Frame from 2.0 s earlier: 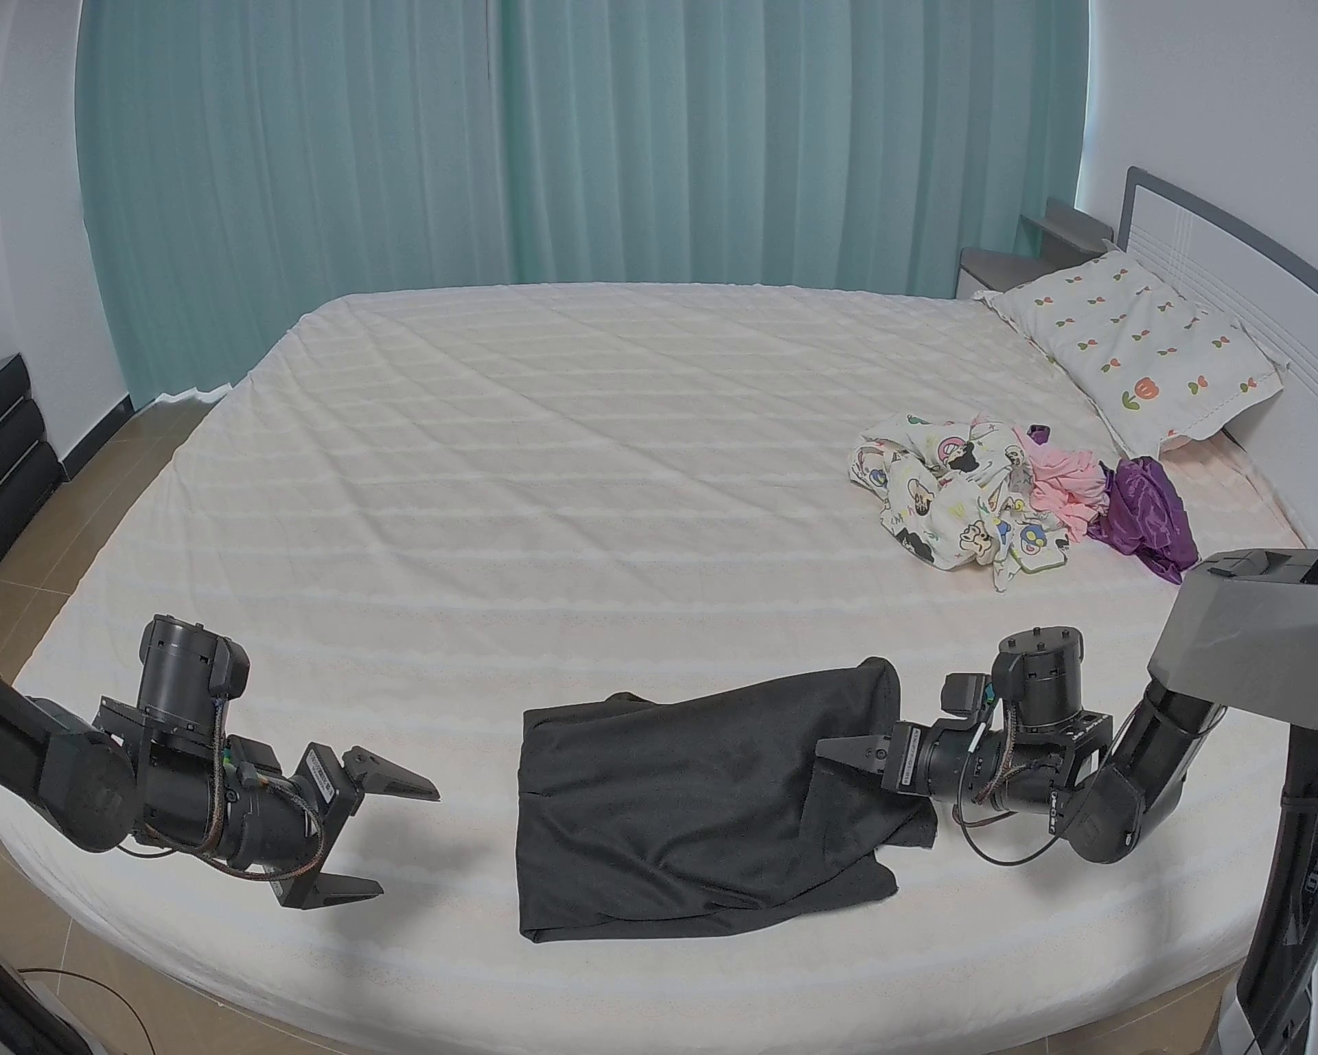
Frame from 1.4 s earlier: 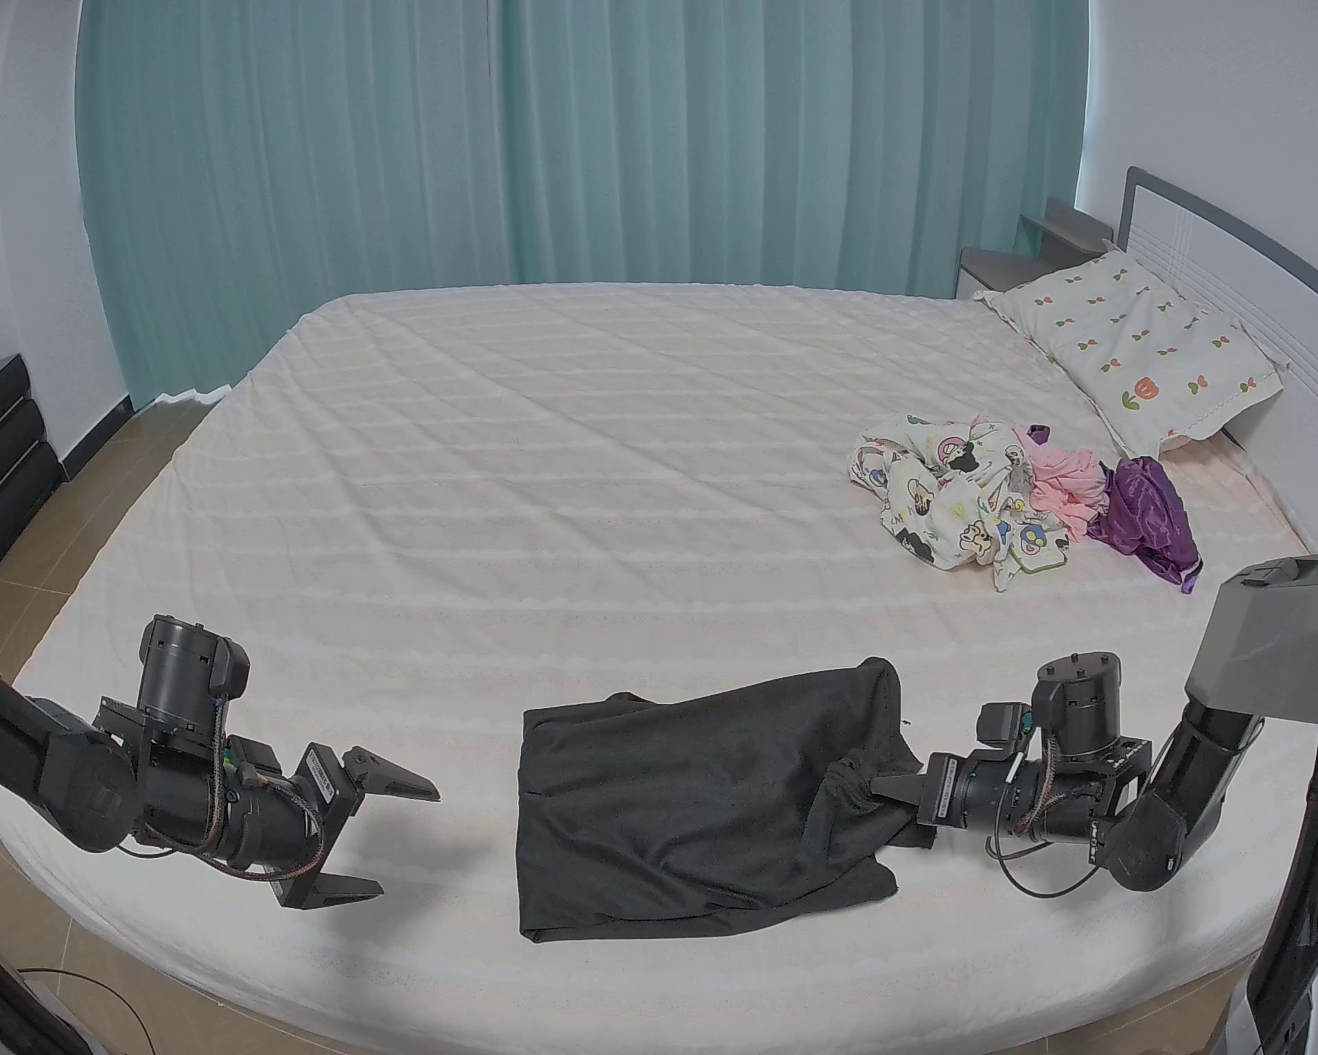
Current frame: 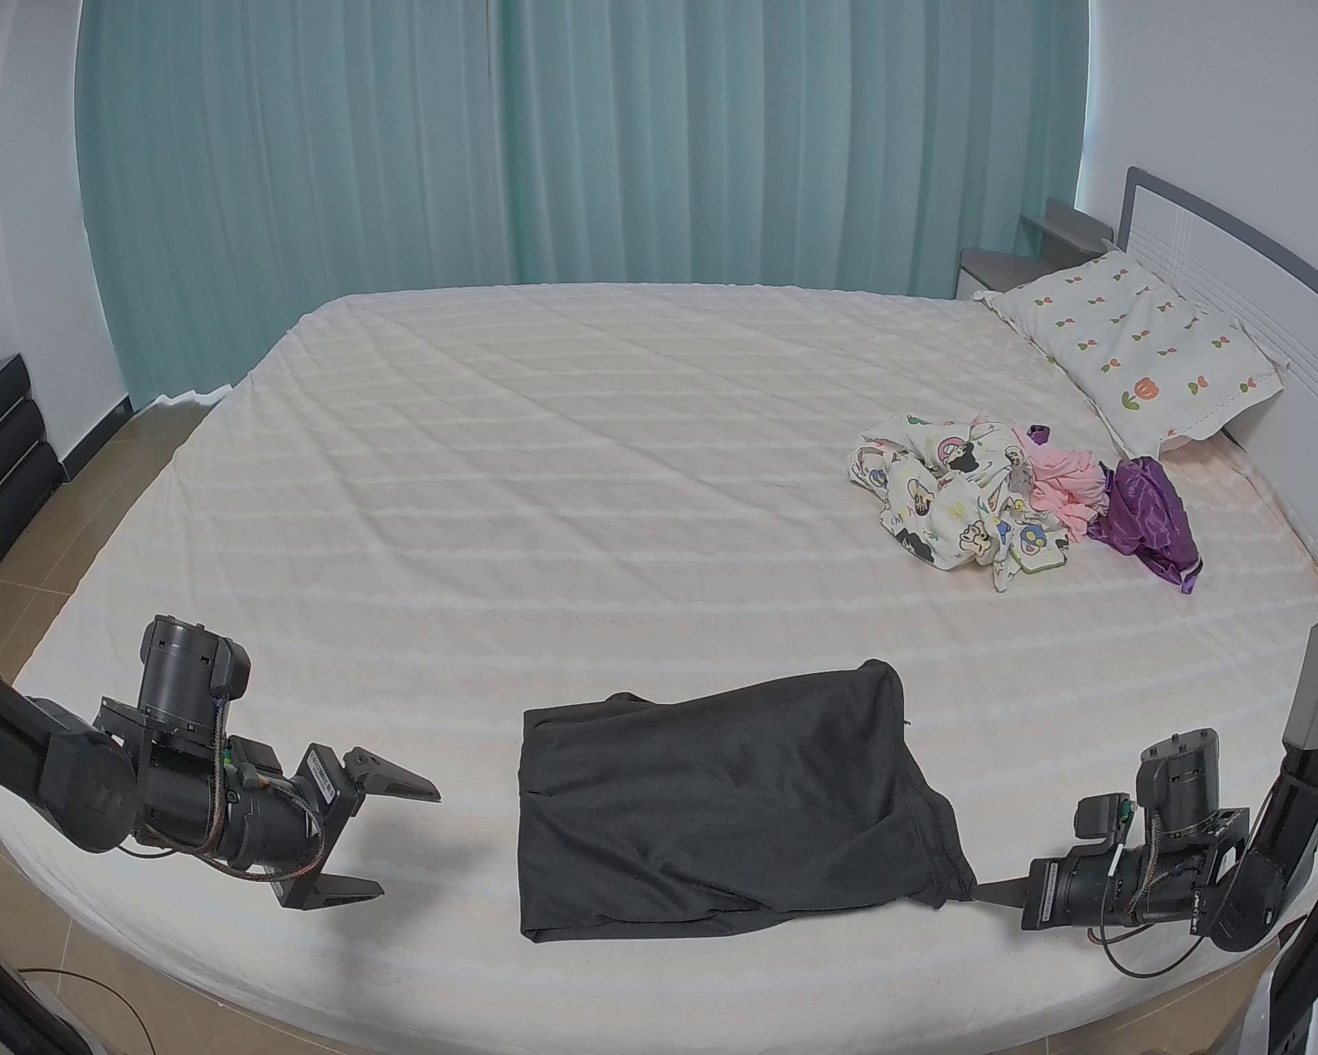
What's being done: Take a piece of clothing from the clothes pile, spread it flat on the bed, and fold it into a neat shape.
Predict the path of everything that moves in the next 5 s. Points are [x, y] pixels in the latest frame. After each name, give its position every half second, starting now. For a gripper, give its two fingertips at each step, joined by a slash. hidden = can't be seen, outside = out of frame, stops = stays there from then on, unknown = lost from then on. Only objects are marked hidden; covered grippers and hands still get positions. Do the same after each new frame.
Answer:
robot's right gripper: [977, 884]/[981, 884] [949, 867]/[1011, 866] [900, 721]/[959, 742] [840, 653]/[893, 676] [869, 648]/[872, 650] [878, 637]/[881, 640] [877, 644]/[931, 689] [896, 779]/[953, 807] [882, 829]/[943, 847] [924, 862]/[928, 863] [947, 874]/[951, 875]

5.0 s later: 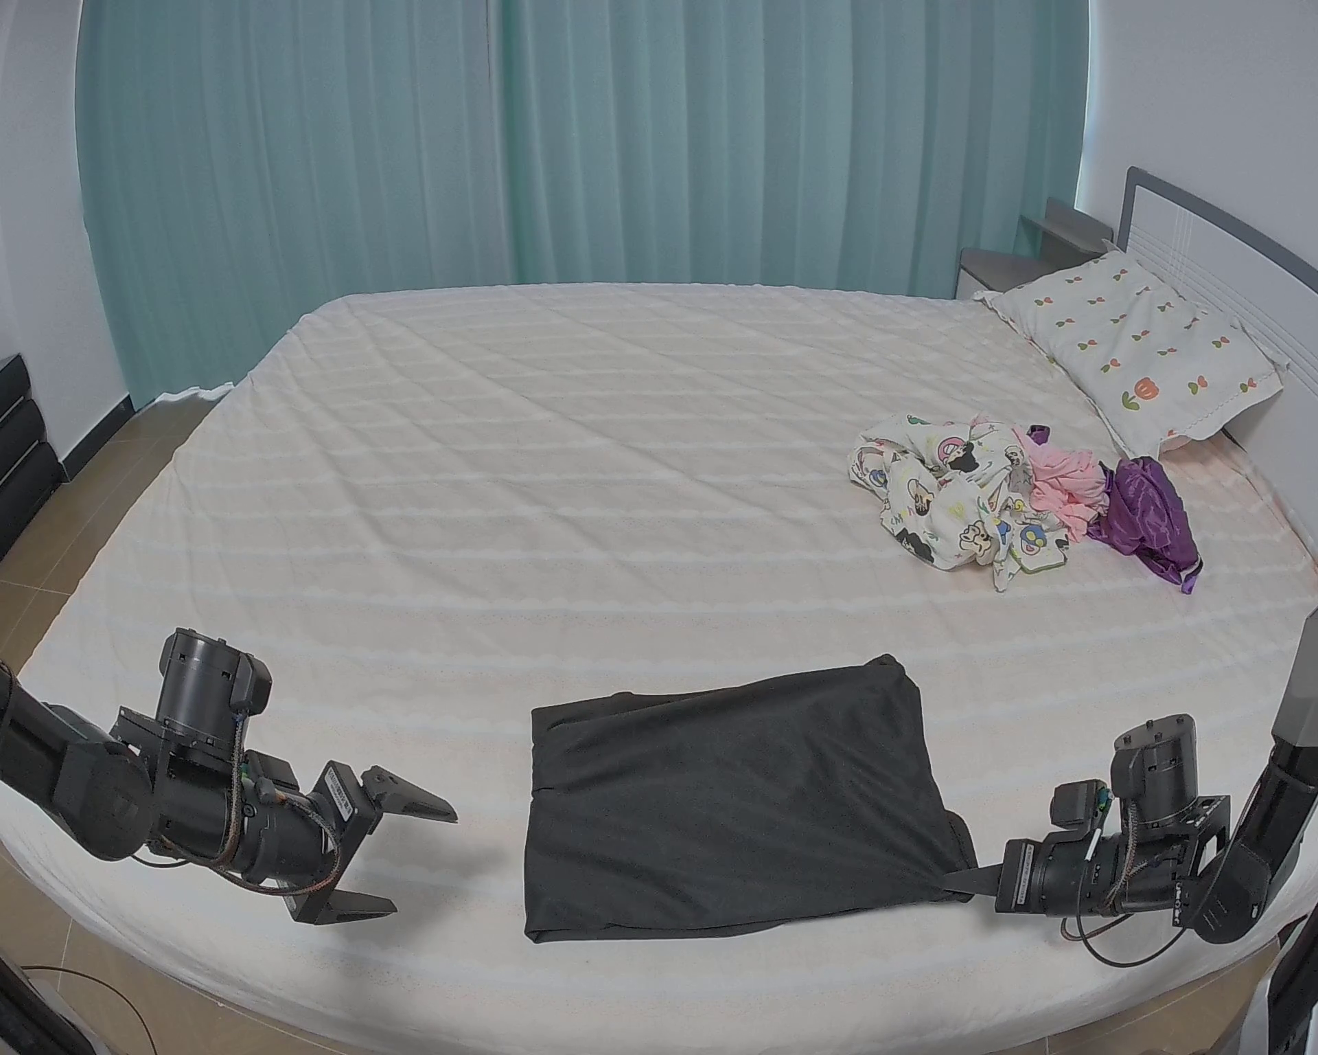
dark grey garment: [735, 804] [735, 804] [735, 804] [735, 804] [729, 801] [711, 795] [690, 792] stops
robot's left gripper: [395, 905]/[455, 816] [420, 872]/[485, 784] [480, 760]/[556, 691] [525, 734]/[581, 686] [535, 711]/[539, 707] [517, 681]/[521, 677] [487, 676]/[503, 659] [454, 735]/[515, 671] [470, 840]/[545, 801] [482, 889]/[563, 861] [477, 898]/[552, 873]
robot's right gripper: [947, 874]/[951, 875] [935, 832]/[993, 847] [940, 827]/[996, 852] [941, 829]/[996, 855] [941, 831]/[996, 857] [941, 833]/[996, 858] [939, 835]/[995, 860] [938, 839]/[994, 863] stops

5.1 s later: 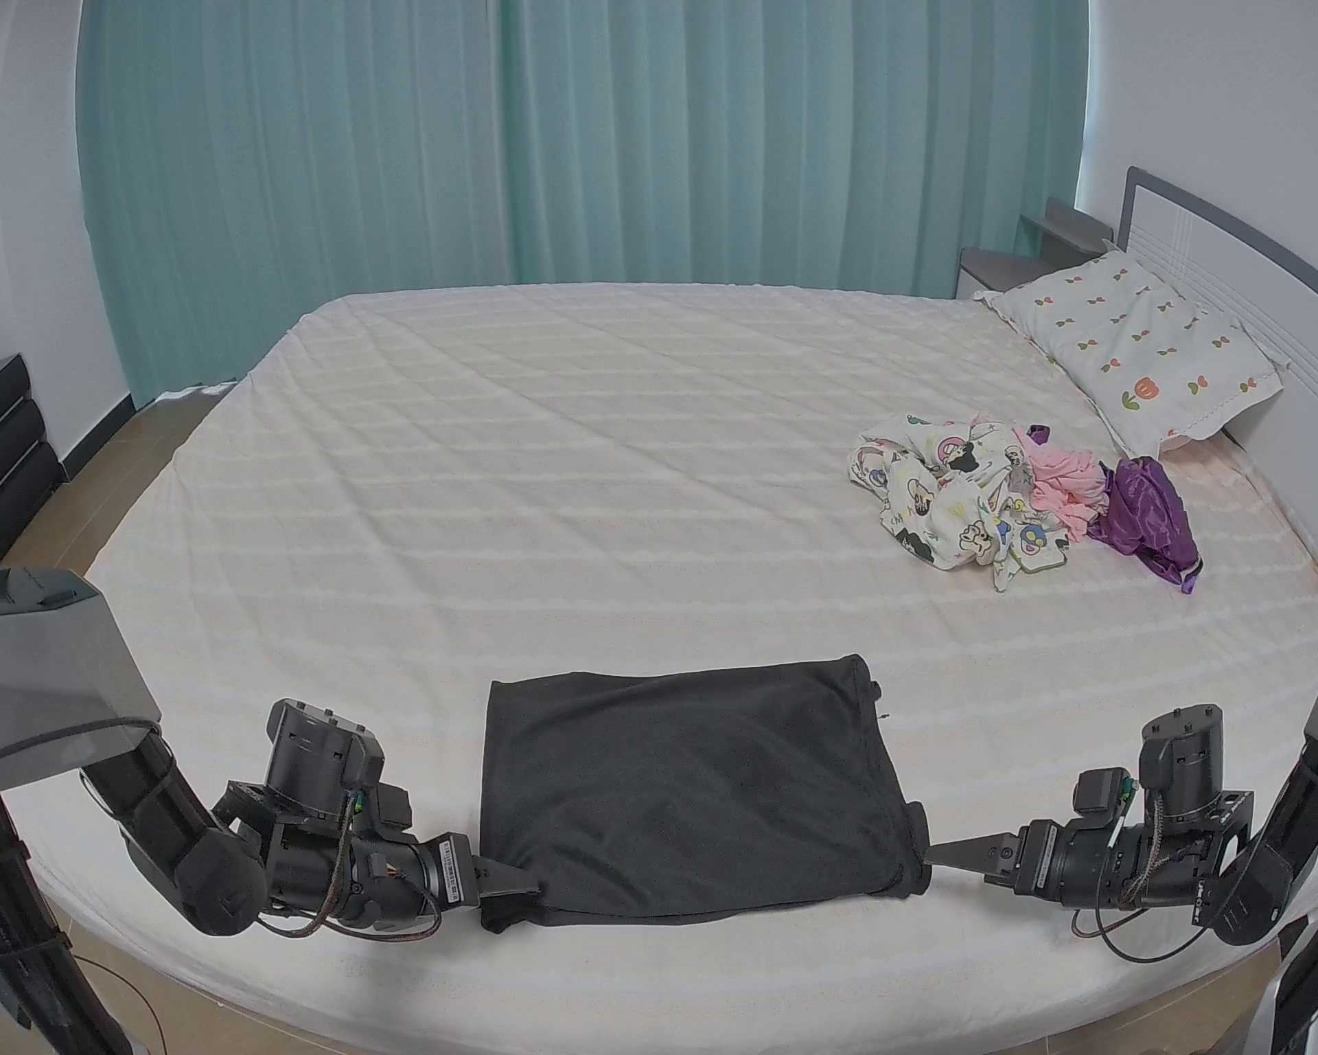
dark grey garment: [692, 793] [690, 797] [688, 797] [688, 797] [688, 797] [688, 798] [688, 799] [675, 802] [648, 806] [614, 810] [606, 815]
robot's left gripper: [485, 901]/[538, 883] [489, 921]/[493, 920] [444, 919]/[522, 891] [465, 831]/[546, 796] [492, 807]/[571, 770] [503, 788]/[582, 756] [536, 789]/[544, 786] [513, 794]/[518, 791] [481, 783]/[486, 781] [445, 780]/[449, 778] [429, 782]/[434, 779]

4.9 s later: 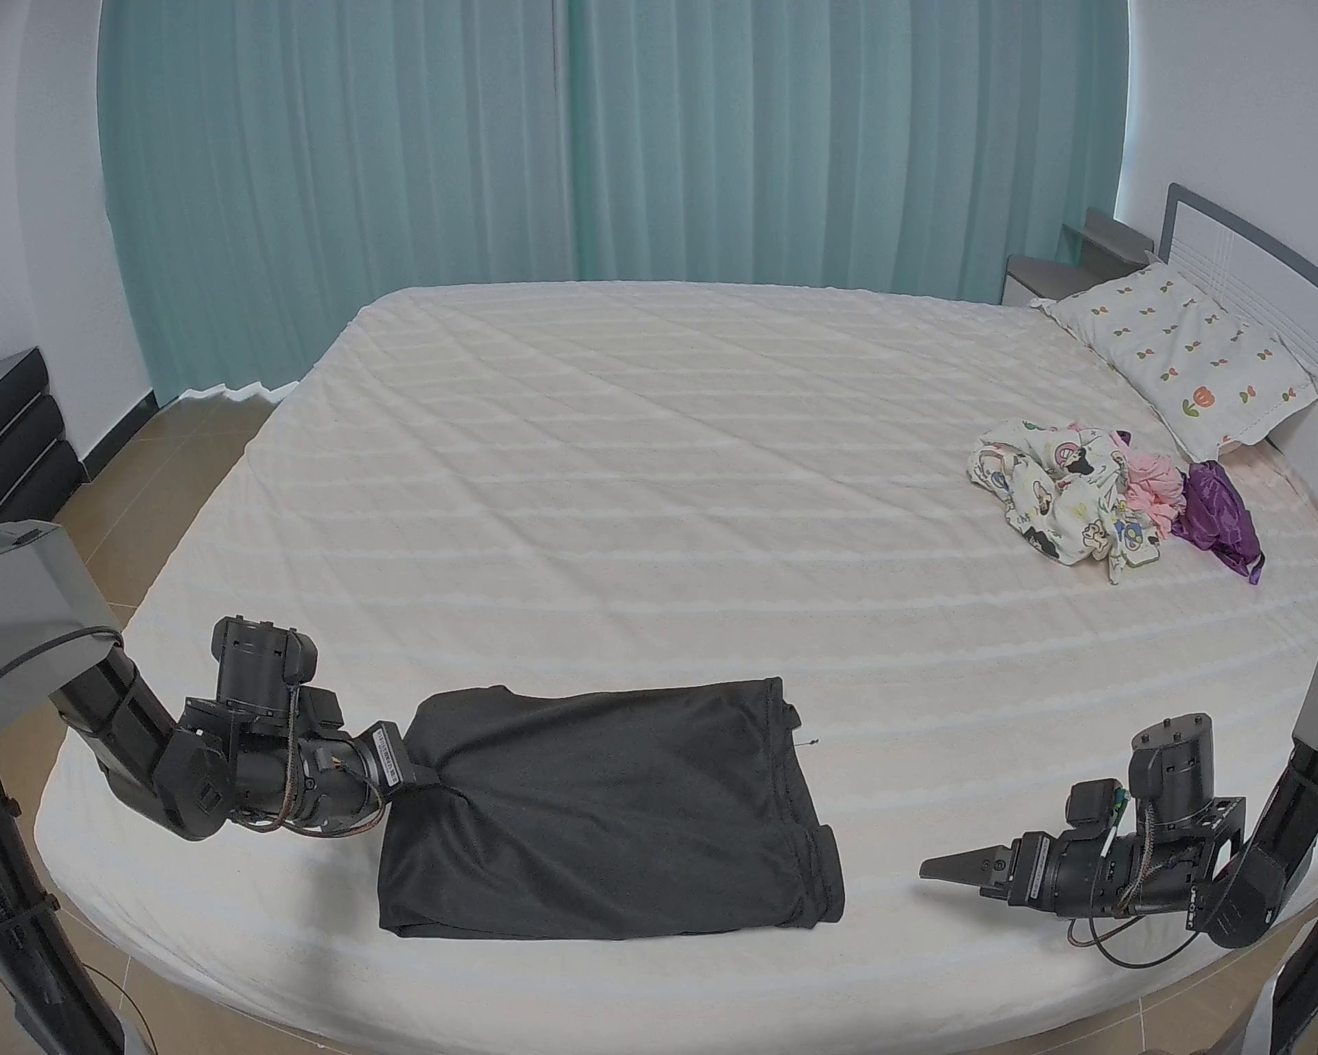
dark grey garment: [603, 812] [618, 826] [618, 828] [620, 830] [623, 831] [629, 832] [630, 833] [632, 829] stops
robot's left gripper: [431, 780]/[435, 778] [404, 802]/[451, 772] [351, 813]/[405, 743] [332, 832]/[376, 749] [334, 841]/[379, 759] [336, 848]/[382, 767] [345, 864]/[391, 783] [353, 883]/[399, 804] [354, 889]/[400, 811] [357, 893]/[403, 815] [347, 862]/[389, 785]
robot's right gripper: [927, 861]/[985, 883] [922, 863]/[981, 884] [877, 845]/[933, 869] [802, 874]/[854, 883] [845, 917]/[848, 917] [823, 854]/[886, 858] [777, 702]/[841, 731] [758, 681]/[788, 696] [803, 651]/[807, 654] [786, 623]/[837, 665] [858, 581]/[913, 633]

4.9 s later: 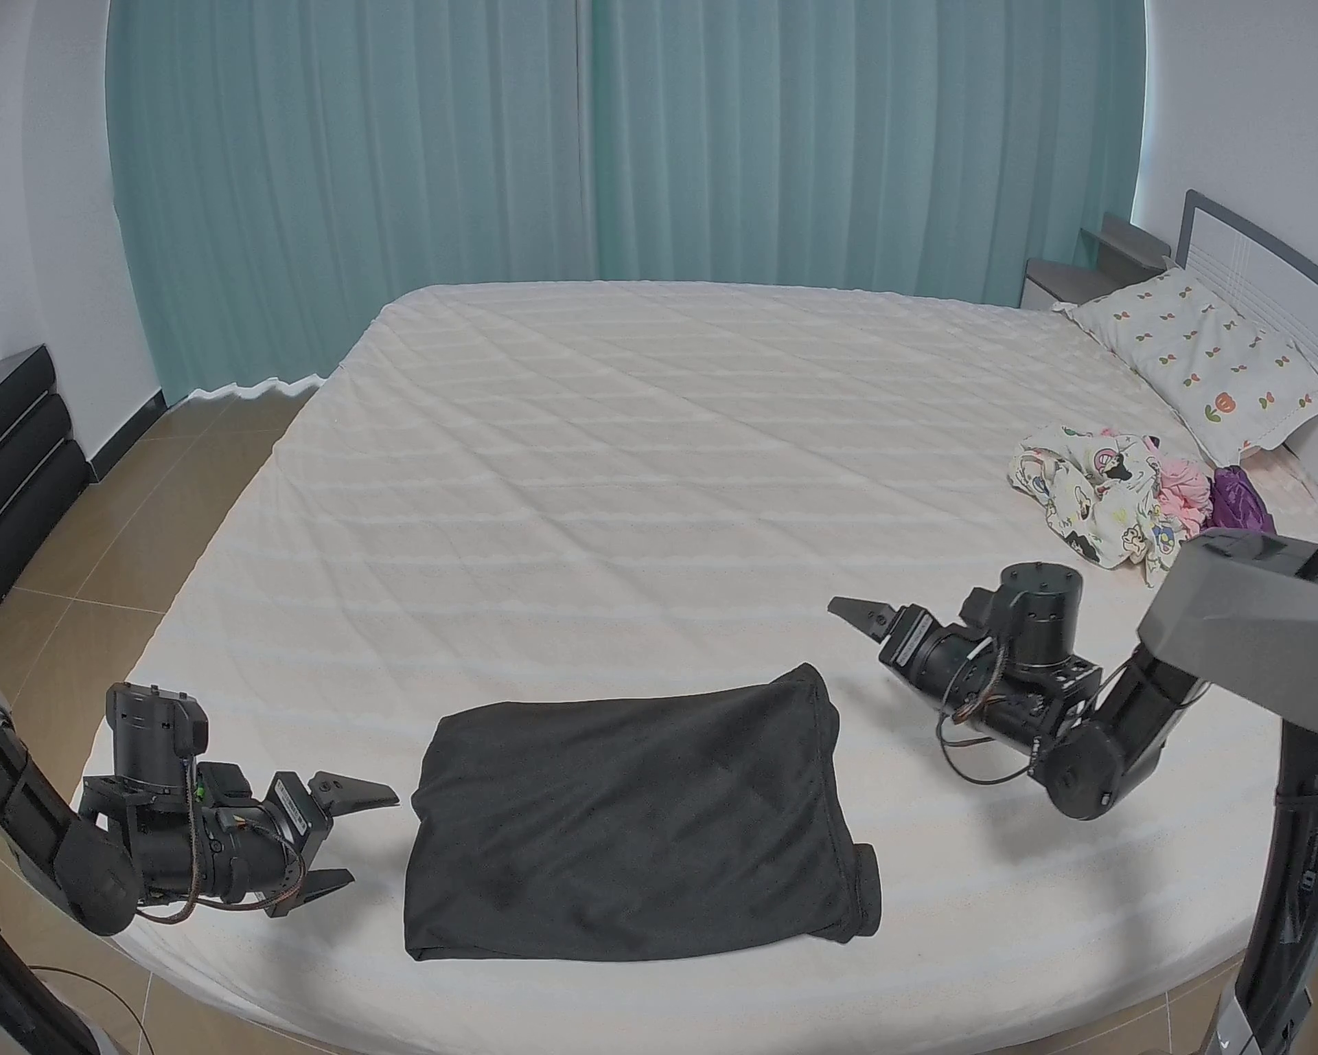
robot's left gripper: [352, 876]/[397, 799] [291, 794]/[325, 727] [203, 827]/[253, 830] [166, 904]/[225, 969] [73, 870]/[154, 915] [20, 863]/[105, 887] [45, 866]/[138, 913] [64, 879]/[159, 932] stops
robot's right gripper: [838, 596]/[892, 648] [963, 569]/[1024, 615] [1149, 633]/[1206, 643] [1254, 785]/[1311, 771] [1253, 869]/[1317, 836] [1248, 878]/[1314, 839] [1239, 889]/[1312, 830] [1232, 895]/[1303, 849] [1240, 886]/[1309, 840] stops

